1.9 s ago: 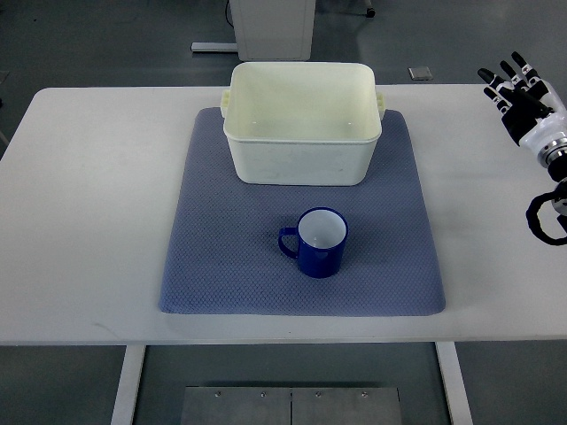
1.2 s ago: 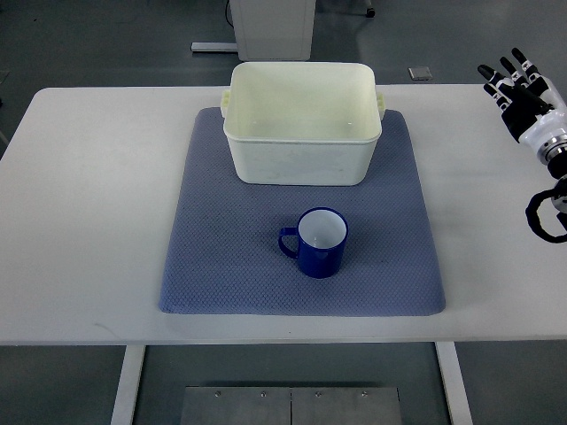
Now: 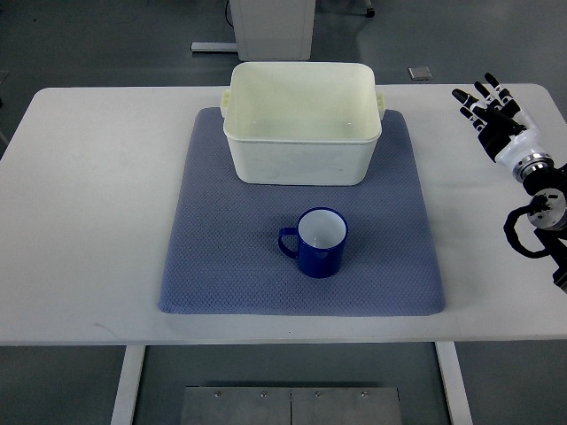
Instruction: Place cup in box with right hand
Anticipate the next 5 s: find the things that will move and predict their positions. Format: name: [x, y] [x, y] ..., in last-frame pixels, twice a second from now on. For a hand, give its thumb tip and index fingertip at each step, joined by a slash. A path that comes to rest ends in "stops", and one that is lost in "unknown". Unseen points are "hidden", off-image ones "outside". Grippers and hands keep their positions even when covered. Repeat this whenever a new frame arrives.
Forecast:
right black-and-white robot hand: [455, 92]/[486, 74] [473, 89]/[506, 72] [475, 86]/[509, 68] [493, 87]/[528, 67] [541, 103]/[560, 77] [538, 147]/[565, 99] [514, 197]/[544, 131] [484, 228]/[507, 156] [450, 244]/[472, 167] [413, 255]/[433, 173] [384, 266]/[400, 180]

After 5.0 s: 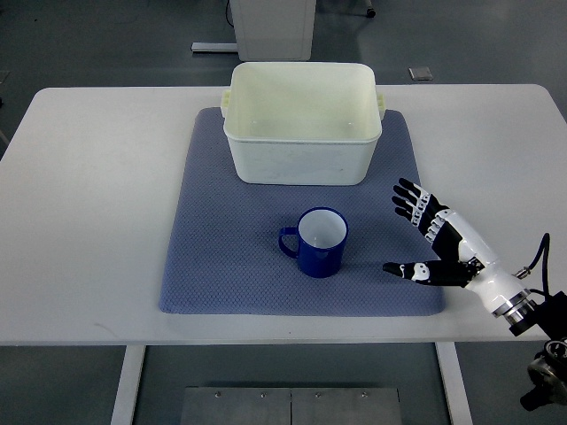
blue mug with white interior: [319, 243] [319, 243] [319, 243] [319, 243] [319, 242] [318, 241] [321, 237] [351, 214] [396, 173] [388, 126] [350, 78]
right black-and-white robot hand: [384, 267]/[400, 180] [346, 274]/[359, 186] [330, 274]/[343, 189] [316, 276]/[329, 194] [312, 271]/[326, 197] [308, 265]/[323, 208] [309, 259]/[327, 208] [339, 236]/[364, 185] [381, 195]/[417, 147] [371, 147]/[411, 101] [333, 98]/[373, 52]

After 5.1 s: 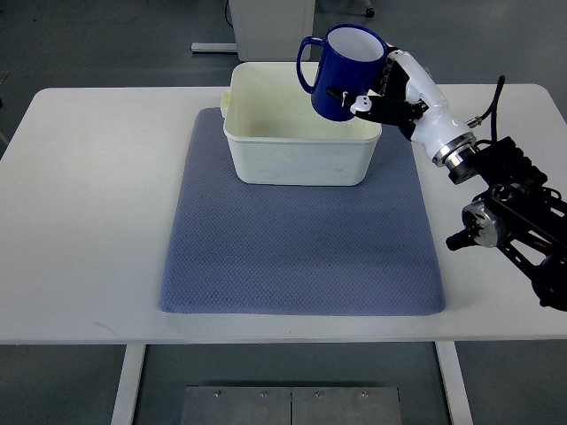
blue mug with white interior: [345, 71] [315, 67] [317, 71] [318, 77] [317, 83] [325, 99] [332, 116] [317, 119] [315, 125] [314, 131] [314, 131]
right black-and-white robot hand: [328, 91]/[368, 45] [297, 82]/[334, 44] [297, 85]/[331, 48] [298, 91]/[331, 53] [298, 97]/[330, 57] [302, 97]/[330, 54] [306, 98]/[329, 49] [327, 89]/[358, 40] [364, 75]/[399, 44] [400, 62]/[440, 49] [415, 80]/[452, 72]

